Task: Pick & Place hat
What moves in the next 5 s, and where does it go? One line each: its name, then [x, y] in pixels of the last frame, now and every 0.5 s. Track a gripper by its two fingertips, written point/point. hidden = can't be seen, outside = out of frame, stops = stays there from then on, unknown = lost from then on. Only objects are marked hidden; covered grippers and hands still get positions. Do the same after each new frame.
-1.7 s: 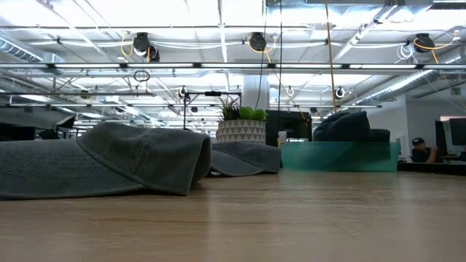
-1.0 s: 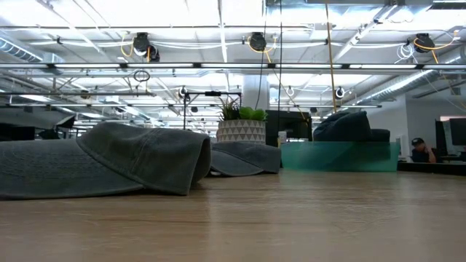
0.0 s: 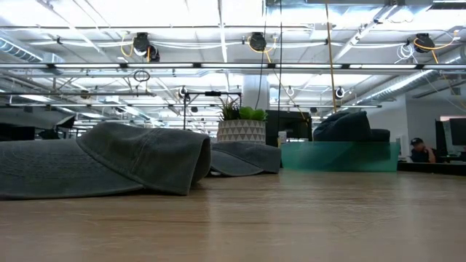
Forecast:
dark navy visor hat: hidden hidden hidden [314, 5] [319, 23] [317, 58] [316, 95] [319, 119] [319, 130] [317, 131] [315, 132]
robot's right gripper: outside outside outside outside outside [309, 26]/[308, 26] [302, 64]/[302, 64] [304, 82]/[304, 82] [313, 101]/[313, 101] [323, 122]/[323, 122] [327, 102]/[332, 96]

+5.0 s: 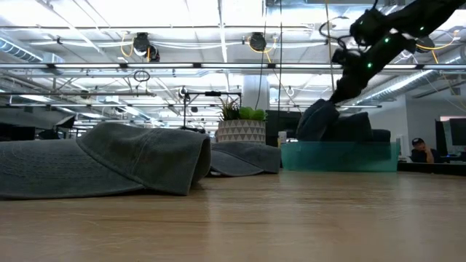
dark navy visor hat: [315, 132] [313, 132] [316, 136] [323, 141] stops
robot's right gripper: [327, 102]/[332, 96] [295, 79]/[304, 78] [298, 123]/[310, 123] [315, 145]/[327, 146] [308, 102]/[320, 105] [311, 34]/[318, 48] outside/[313, 3] outside outside stops

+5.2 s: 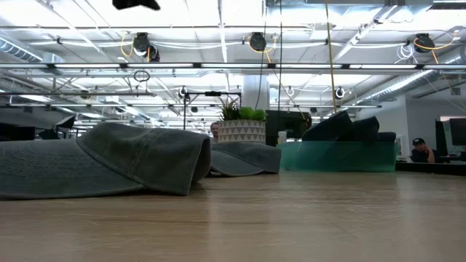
grey visor hat: [103, 163] [103, 163] [103, 163] [103, 163] [103, 163] [104, 161] [107, 152] [111, 143] [156, 60] [178, 19] [192, 7]
robot's left gripper: [160, 10]/outside [147, 38]/[155, 4] [122, 39]/[132, 1] [129, 56]/[149, 31] [131, 104]/[146, 94] [135, 148]/[150, 155] [143, 152]/[146, 153] [157, 122]/[157, 122] [174, 52]/[174, 52] [189, 7]/[189, 7] outside

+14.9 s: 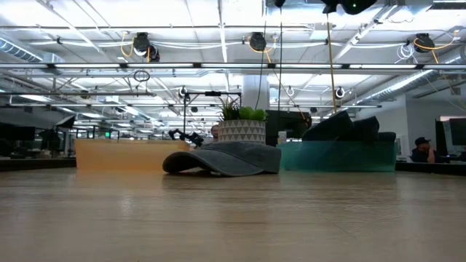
grey visor hat: hidden [179, 0] [160, 7] [164, 47] [158, 81] [148, 107] [139, 129] [131, 136] [131, 137] stops
robot's left gripper: outside outside outside [173, 13]/[173, 12] [172, 49]/[172, 48] [171, 68]/[172, 67] [153, 109]/[154, 108] [134, 127]/[135, 127] [119, 132]/[126, 130] [122, 117]/[141, 109] [132, 122]/[149, 113]

